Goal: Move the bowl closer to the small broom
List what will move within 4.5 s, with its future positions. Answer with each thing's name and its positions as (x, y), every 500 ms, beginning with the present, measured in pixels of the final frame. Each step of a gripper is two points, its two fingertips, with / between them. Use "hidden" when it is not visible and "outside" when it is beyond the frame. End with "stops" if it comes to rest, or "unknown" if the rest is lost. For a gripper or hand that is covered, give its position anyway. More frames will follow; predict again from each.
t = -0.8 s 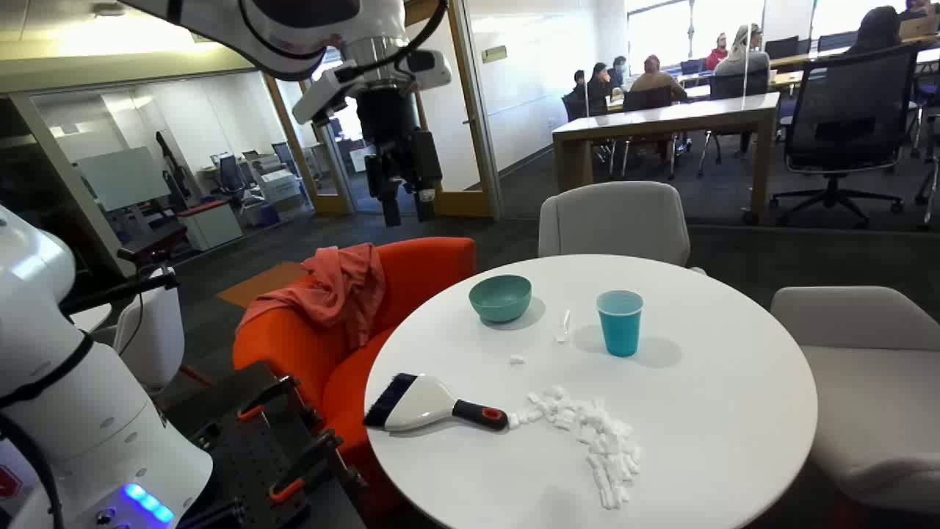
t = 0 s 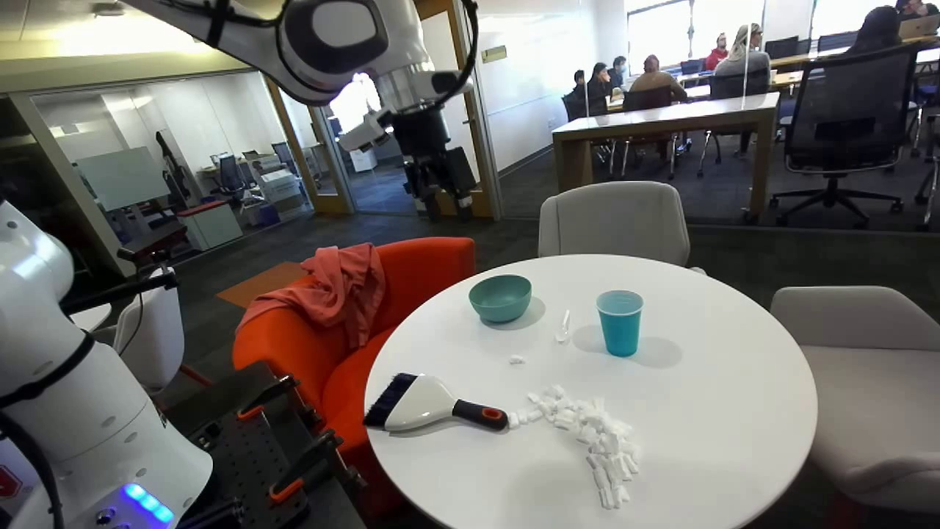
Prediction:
green bowl: (501, 298) (501, 298) (501, 298) (501, 298) (501, 298) (501, 299) (505, 297) (487, 298) (449, 320) (423, 342)
gripper: (468, 221)/(439, 221) (513, 238)/(487, 230) (518, 249)/(494, 238) (513, 260)/(489, 248) (522, 298)/(499, 283) (533, 314)/(517, 301) (532, 310)/(528, 307) (517, 305)/(516, 304) (479, 325)/(478, 325) (456, 340)/(454, 340)

